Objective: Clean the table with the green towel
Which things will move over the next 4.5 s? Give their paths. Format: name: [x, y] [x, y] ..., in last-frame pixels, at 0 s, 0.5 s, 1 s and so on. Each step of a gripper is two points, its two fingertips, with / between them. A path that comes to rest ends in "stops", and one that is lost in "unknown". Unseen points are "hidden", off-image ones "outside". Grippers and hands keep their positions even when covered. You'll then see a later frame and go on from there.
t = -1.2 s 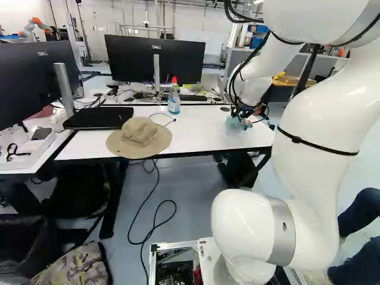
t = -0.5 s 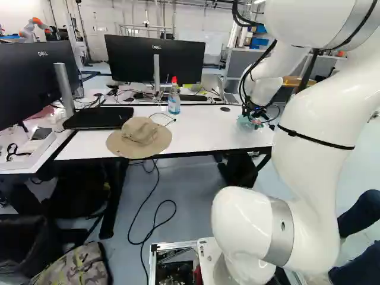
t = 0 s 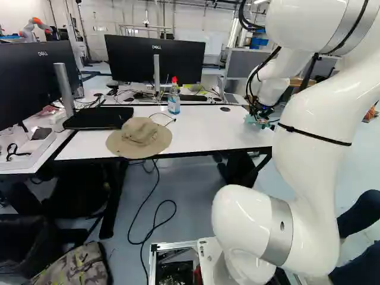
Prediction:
robot's right gripper: [252, 118]/[256, 119] [251, 118]/[258, 119] [244, 115]/[267, 120] [244, 115]/[266, 120] [239, 114]/[262, 120] [231, 115]/[254, 119] [219, 117]/[242, 120] [208, 121]/[231, 123] [200, 126]/[225, 127] [196, 129]/[221, 129]

